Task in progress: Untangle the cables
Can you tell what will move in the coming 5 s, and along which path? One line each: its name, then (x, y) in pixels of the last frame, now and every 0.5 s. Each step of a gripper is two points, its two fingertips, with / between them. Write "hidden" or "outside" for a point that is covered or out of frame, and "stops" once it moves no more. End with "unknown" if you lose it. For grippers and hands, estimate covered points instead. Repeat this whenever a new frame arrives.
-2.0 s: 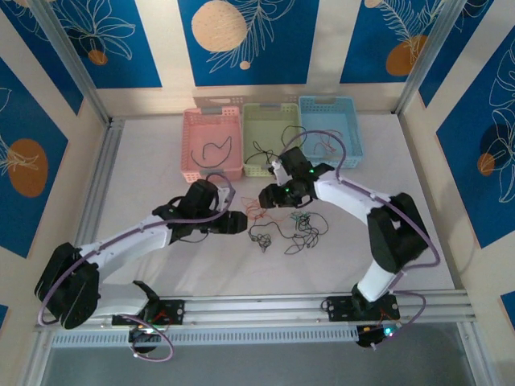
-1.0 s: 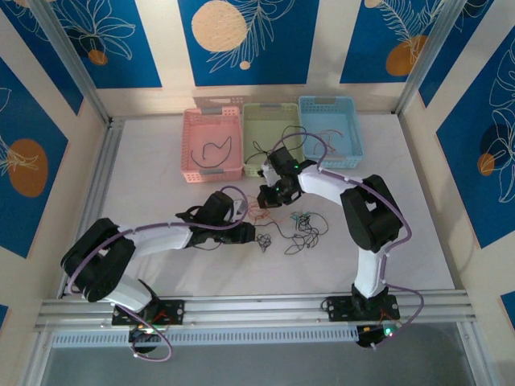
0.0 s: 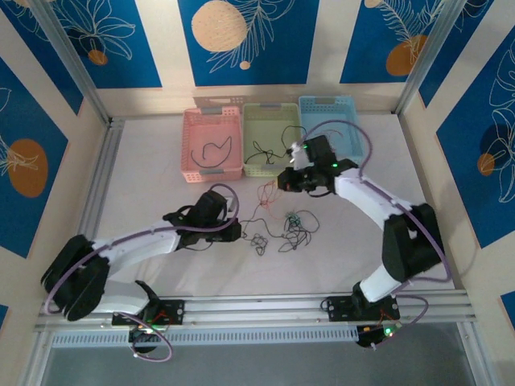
orange cable: (268, 196) (303, 172) (318, 172) (327, 179) (288, 163) (314, 139) (330, 120) (325, 119) (317, 127) stops
green cable: (293, 220) (266, 204) (279, 206) (303, 211) stops
long black cable: (278, 232) (241, 217) (228, 217) (220, 222) (233, 234) stops
small bundled black cable: (258, 244) (229, 223) (218, 222) (211, 225) (228, 240) (231, 240) stops
thin looped black cable: (303, 227) (260, 211) (246, 210) (239, 212) (248, 218) stops
robot's left gripper: (240, 232)/(241, 232) (204, 218)/(204, 218) (188, 221)/(189, 221) (186, 220)/(187, 220) (200, 221)/(208, 222) (199, 221)/(209, 222) (191, 221)/(203, 223) stops
robot's right gripper: (277, 185)/(278, 185) (332, 152)/(332, 152) (343, 157)/(343, 157) (338, 161)/(338, 161) (304, 150)/(304, 150) (314, 131)/(315, 131) (345, 96)/(345, 96) (334, 102)/(342, 108) (316, 139)/(328, 144) (291, 197)/(303, 199) (293, 206)/(301, 207)

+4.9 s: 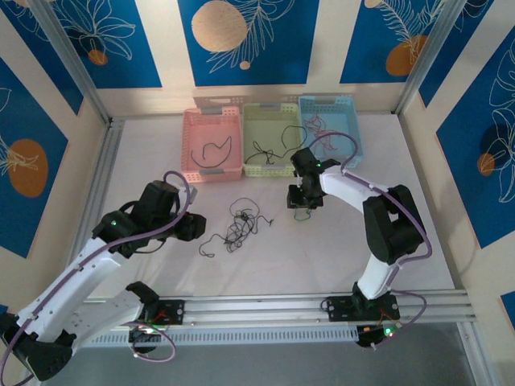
green cable: (303, 211) (301, 208) (304, 187) (312, 176) (309, 169) (299, 160) (287, 148) (274, 140) (265, 141) (242, 142) (209, 145)
robot's left gripper: (190, 220)/(203, 223) (190, 220)/(203, 223) (190, 220)/(203, 223) (190, 220)/(203, 223) (190, 220)/(203, 223) (190, 220)/(203, 223) (189, 220)/(202, 223) (189, 220)/(202, 222) (182, 216)/(196, 219) (164, 212)/(181, 214) (166, 212)/(183, 214)
robot's right gripper: (293, 206)/(302, 206) (295, 207)/(296, 207) (300, 174)/(301, 174) (313, 167)/(313, 167) (318, 167)/(318, 167) (306, 164)/(307, 164) (286, 135)/(286, 136) (272, 133)/(272, 133) (267, 131)/(267, 131) (245, 135)/(245, 135) (211, 139)/(221, 141)

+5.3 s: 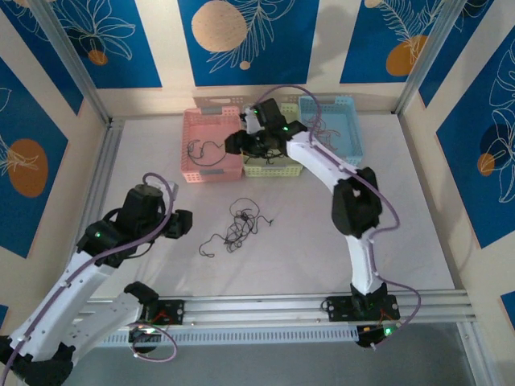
long black cable: (234, 232) (234, 232) (236, 229) (238, 226) (240, 223) (242, 223) (244, 223) (244, 223) (234, 203) stops
small bundled black cable: (233, 240) (233, 240) (234, 239) (234, 238) (234, 237) (235, 237) (235, 237) (235, 237) (233, 232) (237, 230) (241, 228)
thin looped black cable: (245, 215) (245, 215) (247, 215) (250, 215) (252, 215) (254, 216) (257, 217) (257, 217) (252, 207) (256, 206) (260, 206)
robot's left gripper: (171, 214)/(188, 216) (193, 227)/(208, 227) (202, 242)/(217, 241) (203, 247)/(217, 246) (204, 247)/(216, 246) (199, 236)/(215, 234) (198, 225)/(213, 223) (204, 220)/(204, 220) (167, 192)/(168, 192) (145, 200)/(146, 200) (133, 195)/(133, 195)
robot's right gripper: (225, 149)/(236, 151) (257, 195)/(268, 195) (255, 216)/(266, 214) (256, 220)/(261, 219) (258, 219)/(258, 219) (262, 216)/(262, 216) (265, 218)/(265, 218) (266, 218)/(266, 218) (280, 205)/(280, 205) (306, 194)/(306, 194) (318, 198)/(318, 198)

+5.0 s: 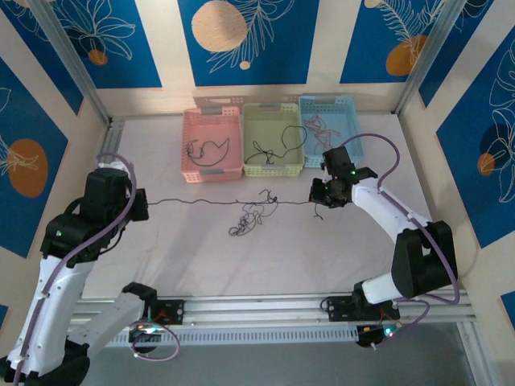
long black cable: (237, 203) (190, 235) (222, 227) (225, 227) (226, 227) (227, 225) (236, 216) (245, 185) (247, 184) (247, 183) (253, 178)
small bundled black cable: (241, 228) (228, 250) (259, 245) (261, 244) (262, 244) (265, 244) (271, 240) (272, 236) (254, 250) (245, 248) (252, 244)
thin looped black cable: (260, 206) (227, 224) (255, 209) stops
robot's left gripper: (133, 195)/(134, 195) (98, 195)/(99, 195) (143, 201)/(144, 200) (149, 207)/(150, 207) (149, 209)/(150, 209) (155, 200)/(155, 200) (152, 199)/(163, 199) (147, 199)/(171, 199) (201, 214)/(215, 214) (242, 224)/(256, 230) (254, 233)/(254, 233)
robot's right gripper: (318, 198)/(318, 198) (339, 201)/(339, 201) (308, 195)/(308, 195) (273, 203)/(282, 204) (244, 216)/(254, 213) (225, 225)/(232, 213) (212, 218)/(212, 217) (226, 175)/(226, 175) (231, 160)/(231, 160) (234, 153)/(234, 154) (243, 146)/(243, 146)

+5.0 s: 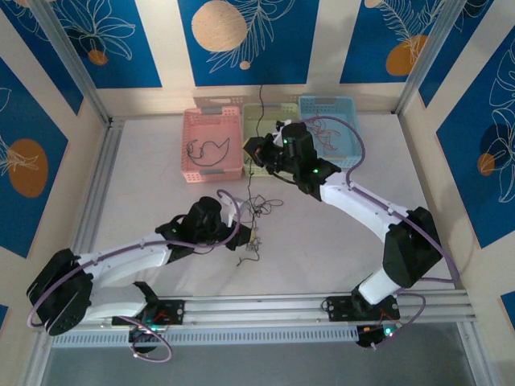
long black cable: (253, 178) (286, 170) (329, 174) (320, 173) (311, 173) (306, 170) (301, 168) (298, 168) stops
small bundled black cable: (252, 244) (240, 240) (288, 227) (284, 227) (281, 228) (280, 228) (279, 228) (282, 225) (287, 220) (285, 229) (283, 238)
robot's left gripper: (253, 233)/(254, 233) (239, 224)/(239, 224) (226, 236)/(226, 236) (251, 222)/(263, 228) (257, 213)/(268, 222) (258, 208)/(269, 220) (269, 216)/(277, 232) (280, 218)/(285, 232) (290, 218)/(294, 230) (290, 231)/(294, 246) (290, 228)/(293, 236)
robot's right gripper: (244, 146)/(244, 146) (295, 147)/(296, 147) (333, 144)/(333, 145) (311, 147)/(312, 147) (314, 140)/(314, 141) (305, 134)/(305, 135) (294, 134)/(294, 135) (284, 137)/(284, 137) stops

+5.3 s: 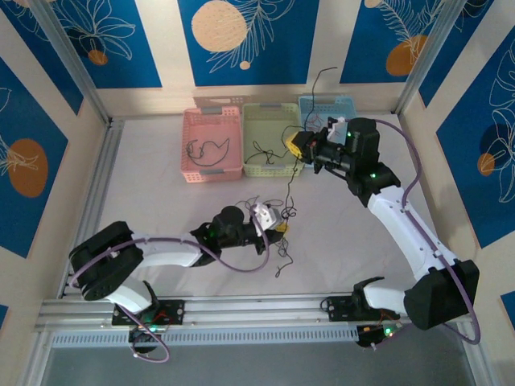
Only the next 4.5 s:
long black cable: (297, 172) (326, 175) (337, 163) (319, 141) (302, 139) (293, 143) (290, 148) (300, 159) (308, 155) (311, 146)
small bundled black cable: (282, 244) (253, 245) (236, 246) (240, 244) (245, 240) stops
robot's left gripper: (288, 229)/(288, 229) (249, 229)/(249, 230) (237, 227)/(237, 228) (235, 220)/(236, 221) (237, 213)/(256, 229) (270, 205)/(284, 221) (282, 206)/(285, 208) (273, 208)/(273, 209) (261, 212)/(262, 213) (256, 216)/(267, 229)
robot's right gripper: (288, 140)/(288, 141) (349, 132)/(349, 133) (332, 139)/(332, 139) (300, 114)/(300, 114) (288, 115)/(289, 115) (278, 120)/(278, 120) (277, 122)/(277, 123) (304, 126)/(304, 126) (310, 141)/(311, 142) (306, 122)/(306, 122)

